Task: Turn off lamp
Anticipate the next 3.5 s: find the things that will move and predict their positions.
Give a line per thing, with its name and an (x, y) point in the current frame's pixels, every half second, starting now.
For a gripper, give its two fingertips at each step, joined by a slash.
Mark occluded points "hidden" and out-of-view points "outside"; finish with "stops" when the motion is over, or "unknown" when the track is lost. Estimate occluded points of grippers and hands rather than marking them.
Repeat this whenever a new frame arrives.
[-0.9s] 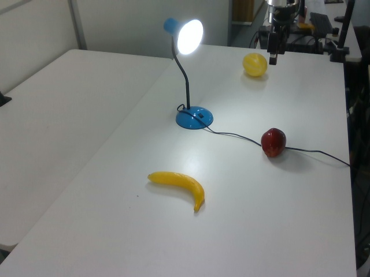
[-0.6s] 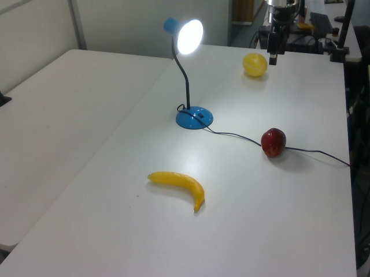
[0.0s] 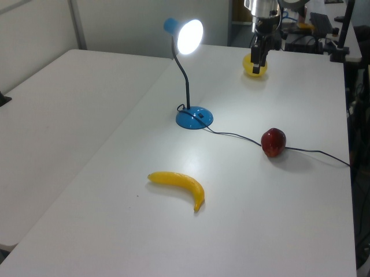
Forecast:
gripper: (261, 66)/(256, 73) (229, 83)/(229, 83) (207, 98)/(206, 98) (202, 111)/(201, 111) (202, 117)/(202, 117) (202, 117)/(202, 117) (207, 117)/(207, 118) (237, 82)/(232, 86)

